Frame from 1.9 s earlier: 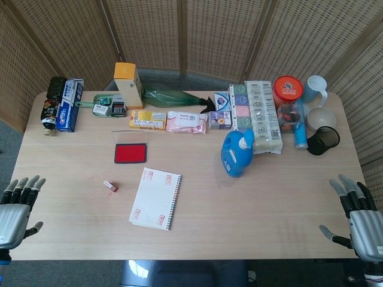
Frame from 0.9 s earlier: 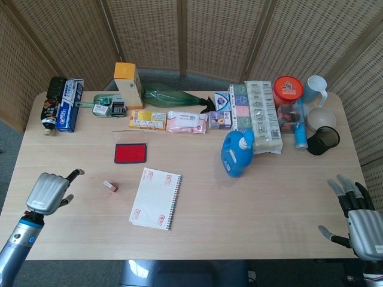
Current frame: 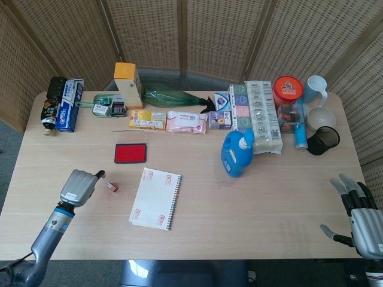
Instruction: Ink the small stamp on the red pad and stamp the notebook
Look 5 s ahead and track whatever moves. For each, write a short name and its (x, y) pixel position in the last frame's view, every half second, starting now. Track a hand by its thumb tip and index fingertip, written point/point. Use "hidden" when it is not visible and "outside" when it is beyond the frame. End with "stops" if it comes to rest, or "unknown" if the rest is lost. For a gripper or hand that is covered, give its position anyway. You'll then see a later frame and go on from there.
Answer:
small red and white stamp: (111, 186) (111, 186) (111, 186) (111, 186) (113, 186) (109, 180) (111, 163) (118, 154) (124, 153) (126, 154) hidden
left robot hand: (94, 189)/(104, 176) (101, 186)/(108, 178) (105, 186)/(112, 178) (110, 186)/(116, 179) (112, 186)/(116, 181) (108, 181)/(112, 175) (110, 164)/(114, 158) (117, 155)/(121, 150) (122, 154)/(127, 149) (125, 155)/(130, 150) (126, 155)/(130, 151)
right robot hand: (321, 225)/(332, 179) (322, 225)/(332, 179) (321, 225)/(332, 179) (321, 225)/(331, 179) (322, 225)/(332, 179) (323, 225)/(333, 179) (323, 224)/(333, 178) (324, 220)/(335, 175) (325, 218)/(337, 174) stops

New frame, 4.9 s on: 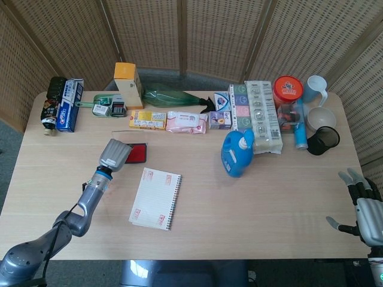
small red and white stamp: hidden hidden (126, 150) (146, 173) (154, 194) (155, 196) (157, 197) hidden hidden (157, 194) (141, 172)
left robot hand: (126, 155)/(130, 151) (124, 155)/(129, 151) (125, 150)/(130, 145) (144, 173)/(150, 169) (153, 194)/(160, 190) (154, 196)/(160, 192) (155, 197)/(162, 194) (156, 197)/(163, 193) (156, 196)/(163, 193) (156, 195)/(162, 191) (138, 173)/(144, 169)

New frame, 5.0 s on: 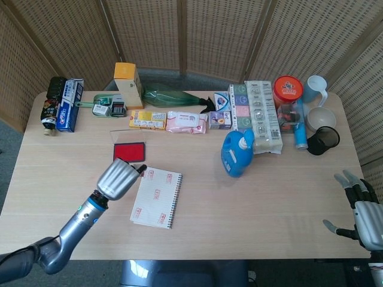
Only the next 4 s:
small red and white stamp: (141, 172) (116, 176) (114, 184) stops
left robot hand: (138, 173)/(144, 169) (115, 177)/(120, 172) (113, 184)/(118, 178) (112, 184)/(118, 178) (112, 185)/(117, 177) (111, 184)/(118, 176) (106, 183)/(114, 171) (79, 189)/(88, 161) (44, 213)/(42, 169)
right robot hand: (324, 221)/(335, 175) (322, 222)/(332, 176) (321, 222)/(332, 176) (321, 222)/(331, 176) (321, 222)/(331, 177) (321, 223)/(331, 177) (321, 224)/(331, 177) (323, 223)/(334, 177) (329, 217)/(344, 172)

